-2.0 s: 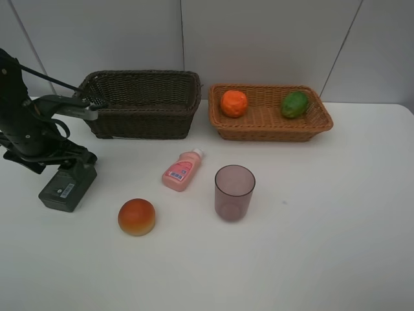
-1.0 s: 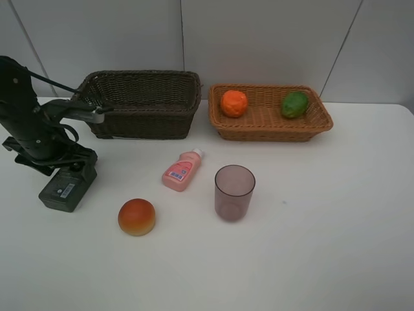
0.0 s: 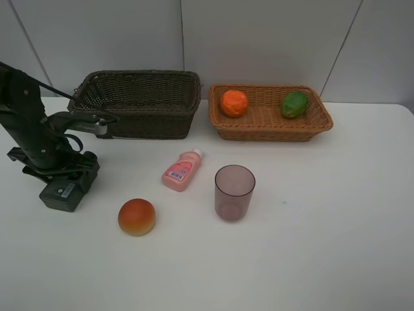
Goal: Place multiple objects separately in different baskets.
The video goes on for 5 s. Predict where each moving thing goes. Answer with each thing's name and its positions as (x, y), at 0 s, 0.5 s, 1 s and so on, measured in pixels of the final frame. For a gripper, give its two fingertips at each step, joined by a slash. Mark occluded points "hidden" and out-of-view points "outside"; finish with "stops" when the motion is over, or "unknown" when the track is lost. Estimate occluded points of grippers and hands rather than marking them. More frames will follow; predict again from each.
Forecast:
dark green bottle: (70, 183) (69, 183) (67, 182) (60, 175) (47, 155) (54, 98) (81, 72) (99, 75) (105, 80) (106, 84) (109, 89)
black gripper: (55, 187)/(86, 192) (54, 187)/(85, 192) (52, 186)/(84, 191) (44, 179)/(78, 184) (28, 157)/(67, 163) (37, 99)/(75, 103) (63, 74)/(94, 77) (84, 76)/(112, 78) (91, 81)/(117, 83) (93, 84)/(119, 86) (96, 91)/(122, 93)

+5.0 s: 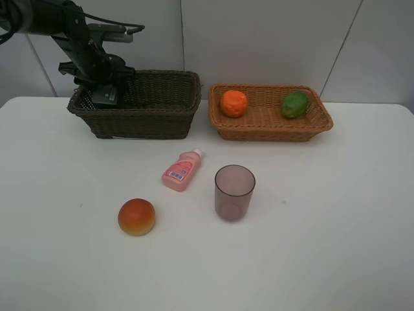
black gripper: (96, 91)/(122, 93) (94, 88)/(121, 93) (92, 85)/(125, 91) (94, 84)/(129, 89) (120, 80)/(156, 85) (158, 73)/(194, 78) (188, 95)/(223, 114) (208, 122)/(243, 147) (213, 139)/(246, 166) (211, 139)/(239, 169) (214, 146)/(238, 178)

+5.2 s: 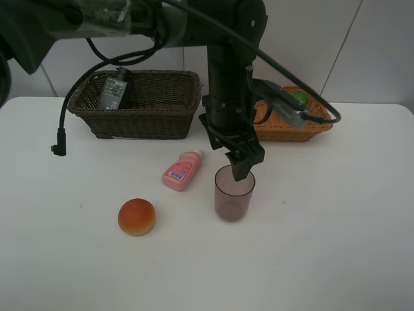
translucent purple cup: (234, 192) (234, 192) (234, 192) (234, 192) (234, 192) (234, 192) (234, 191) (231, 181) (221, 149) (211, 117) (195, 90)
black gripper: (215, 150)/(237, 181) (210, 152)/(230, 185) (208, 154)/(228, 187) (210, 165)/(229, 198) (213, 171)/(233, 203) (217, 176)/(233, 200) (221, 181)/(230, 195) (221, 176)/(225, 181) (210, 142)/(214, 147) (199, 109)/(203, 112) (181, 81)/(186, 83)

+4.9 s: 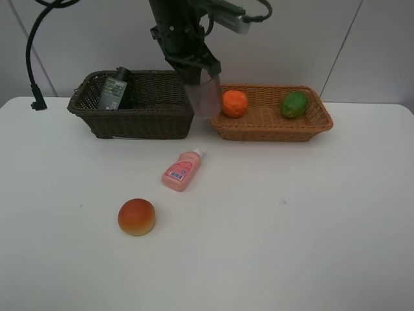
translucent purple cup: (203, 93) (169, 81) (142, 75) (135, 81) (135, 87) (134, 86) (138, 91) stops
black gripper: (190, 84)/(195, 86) (154, 72)/(160, 74) (128, 67)/(132, 69) (121, 74)/(125, 76) (122, 81)/(126, 83) (118, 79)/(126, 82) (113, 79)/(131, 86) (109, 77)/(134, 88) (107, 72)/(133, 86) (102, 48)/(132, 63) (142, 46)/(172, 61)

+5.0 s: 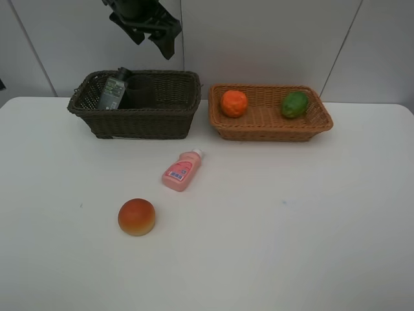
black gripper: (138, 45)/(168, 60) (175, 61)/(207, 76) (179, 90)/(212, 105) (165, 128)/(200, 143) (161, 157)/(195, 172) (162, 165)/(194, 178) (162, 165)/(195, 178) (164, 169)/(194, 181) (166, 169)/(191, 181) (166, 170)/(190, 181) (170, 165)/(193, 176)

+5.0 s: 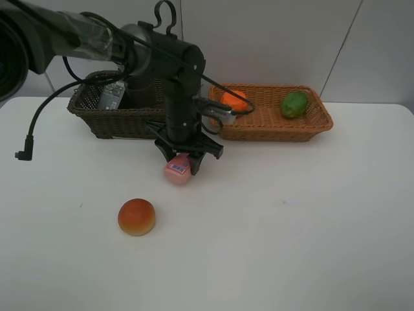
pink bottle: (184, 163) (199, 164) (217, 156) (216, 128) (190, 88) (168, 74) (164, 75) (169, 88) (173, 102) (172, 105) (170, 108)
black gripper: (171, 165)/(193, 176) (186, 165)/(206, 180) (206, 154)/(222, 172) (206, 126)/(224, 142) (177, 88)/(202, 96) (155, 75)/(181, 77) (150, 73)/(176, 76) (152, 75)/(180, 81) (154, 78)/(185, 85) (152, 76)/(185, 83) (149, 74)/(183, 81)

